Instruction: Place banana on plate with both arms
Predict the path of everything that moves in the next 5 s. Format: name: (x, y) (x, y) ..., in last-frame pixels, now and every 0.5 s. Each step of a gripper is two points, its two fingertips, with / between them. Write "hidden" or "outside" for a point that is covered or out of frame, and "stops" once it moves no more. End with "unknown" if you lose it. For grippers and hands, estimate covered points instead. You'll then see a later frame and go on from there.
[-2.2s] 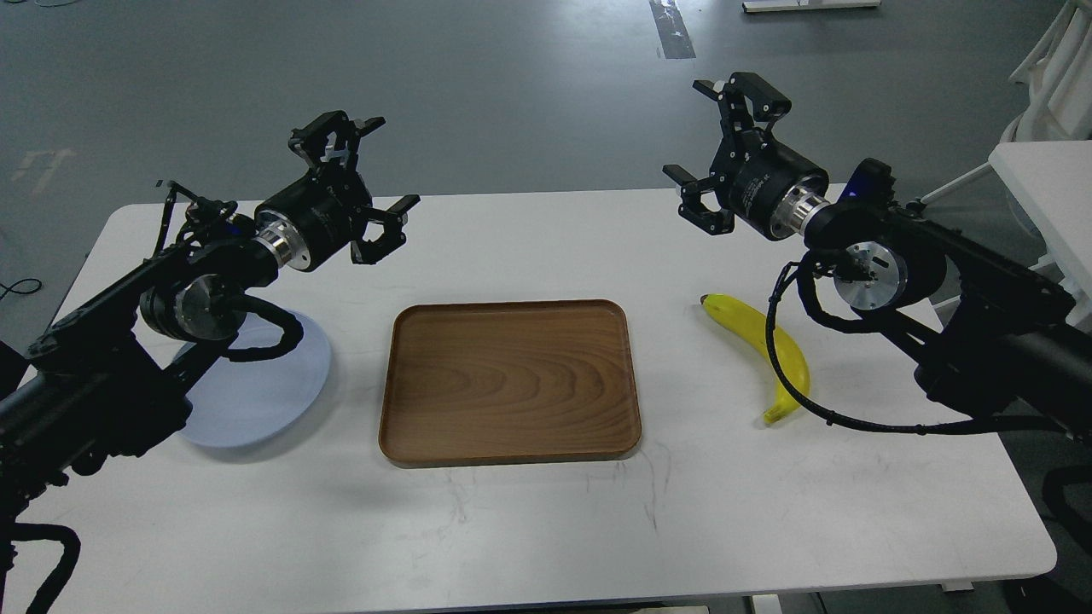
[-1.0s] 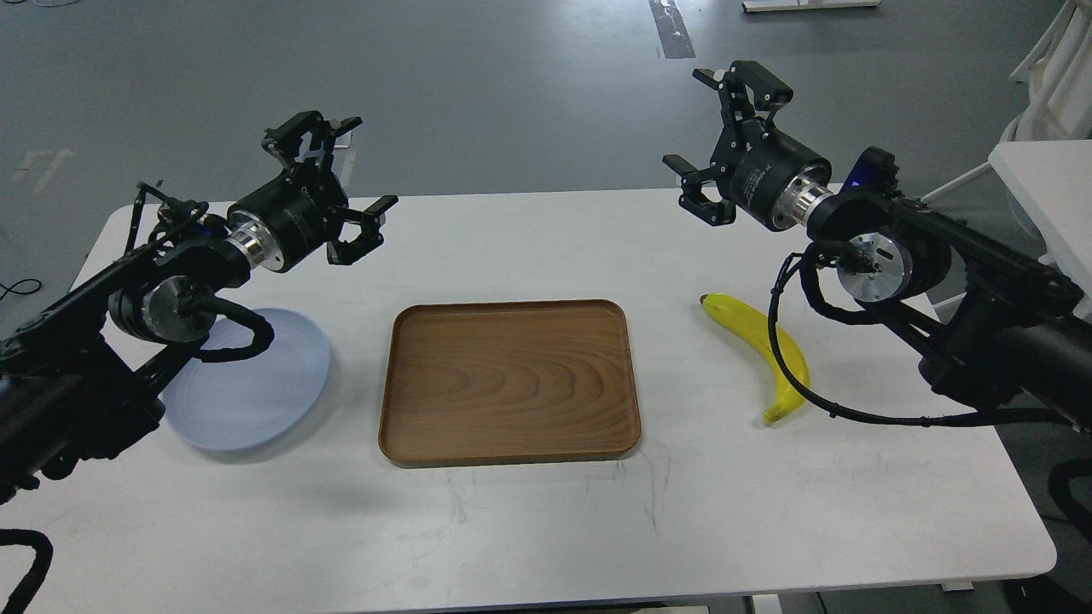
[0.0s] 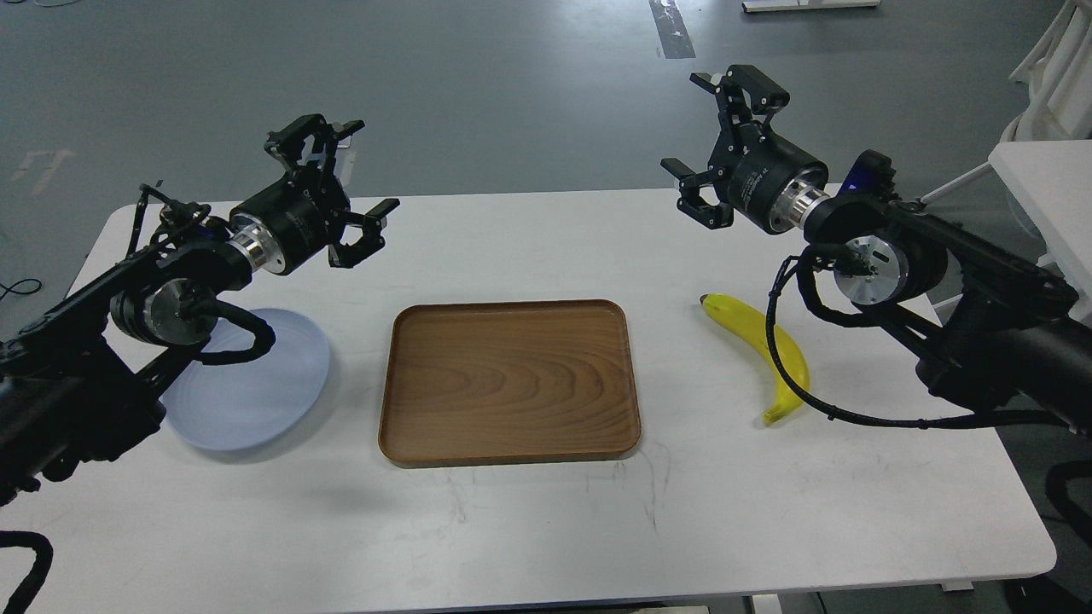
light blue plate: (247, 379) (247, 379) (247, 379) (247, 379) (247, 379) (247, 379) (247, 379) (247, 379) (251, 381) (283, 367) (402, 342)
robot's left gripper: (353, 117)/(390, 188) (346, 113)/(381, 185) (327, 97)/(299, 144) (231, 192)/(175, 210) (216, 252)/(163, 260) (199, 335)/(142, 342) (203, 365)/(147, 374) (190, 389)/(161, 394) (179, 391)/(179, 391) (197, 348)/(197, 348) (354, 287)/(354, 287)
robot's right gripper: (697, 78)/(667, 156) (697, 82)/(668, 160) (704, 85)/(675, 162) (707, 85)/(677, 162) (732, 76)/(700, 154) (754, 69)/(721, 147) (757, 65)/(723, 144) (763, 64)/(729, 143) (765, 65)/(731, 144) (772, 63)/(738, 141) (777, 53)/(741, 133)

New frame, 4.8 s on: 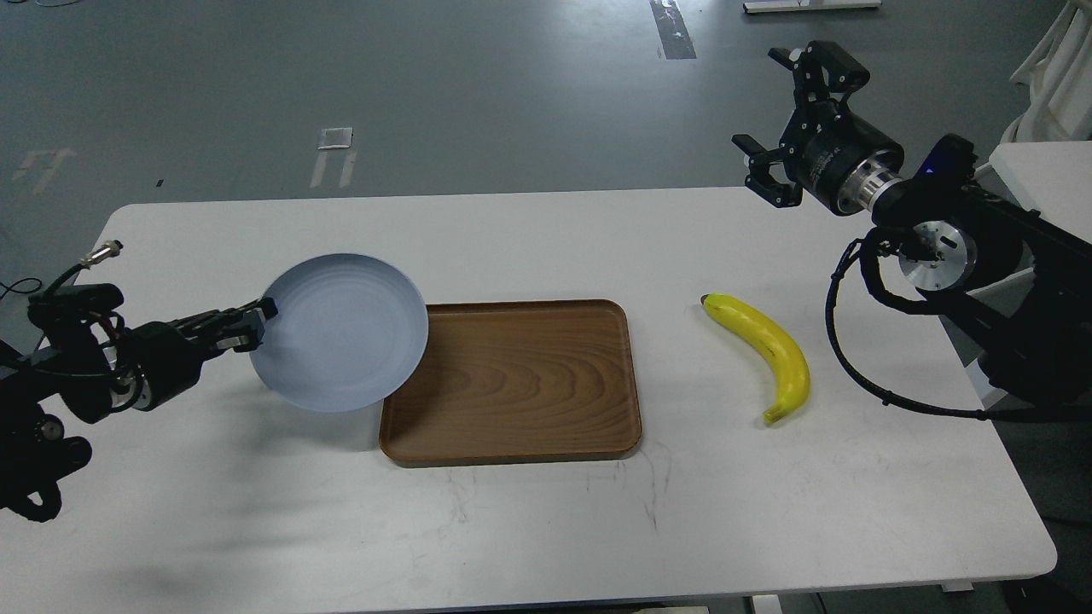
light blue plate: (340, 333) (505, 356) (509, 367) (522, 379) stops
yellow banana: (766, 351) (766, 351) (766, 351) (766, 351) (766, 351) (766, 351) (766, 351) (766, 351) (765, 350) (759, 336) (747, 306)
robot's left gripper: (265, 305)/(265, 305) (454, 307)/(454, 307) (455, 320)/(455, 320) (490, 325)/(448, 311) (438, 119)/(404, 149) outside/(377, 78) (394, 54)/(418, 134) (392, 87)/(422, 161) (365, 79)/(397, 154) (367, 90)/(395, 163) (369, 96)/(394, 170)
robot's right gripper: (776, 52)/(740, 132) (787, 55)/(750, 134) (798, 50)/(760, 129) (799, 49)/(761, 128) (784, 46)/(757, 126) (765, 180)/(815, 197) (758, 259)/(811, 262) (768, 307)/(823, 296) (749, 330)/(791, 318) (761, 343)/(761, 343) (751, 301)/(751, 301)

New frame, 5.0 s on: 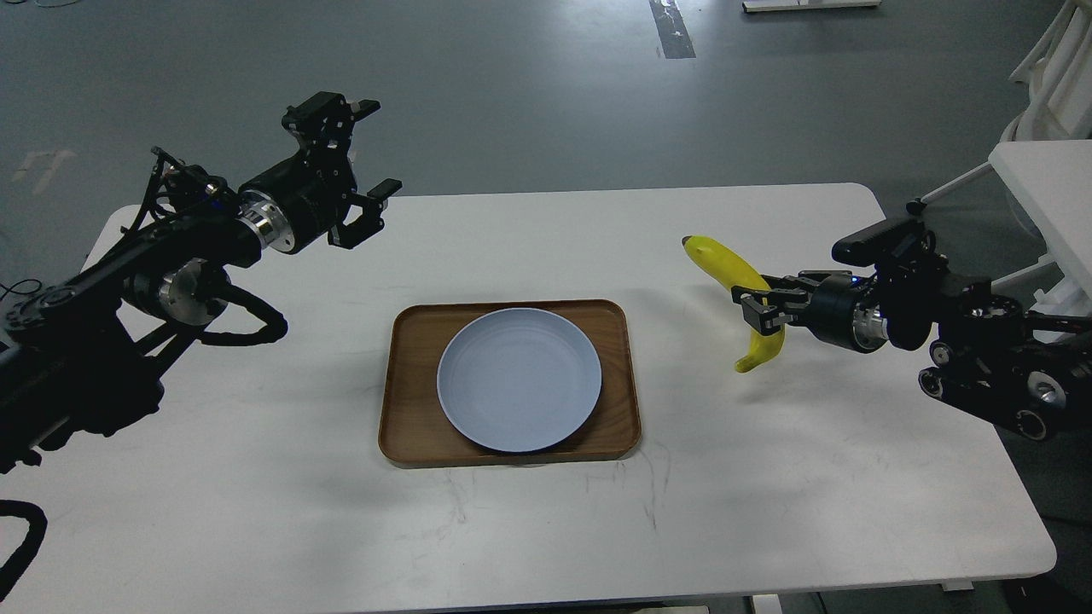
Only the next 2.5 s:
yellow banana: (744, 297) (615, 309) (554, 353) (542, 367) stops
robot's left gripper: (369, 97)/(394, 170) (370, 98)/(394, 171) (363, 95)/(389, 168) (360, 96)/(386, 169) (358, 99)/(385, 172) (355, 115)/(387, 186)
robot's right gripper: (748, 294)/(748, 294) (589, 314)/(589, 314) (551, 349)/(571, 329) (539, 283)/(587, 275) (610, 103)/(637, 151) (687, 85)/(667, 163)

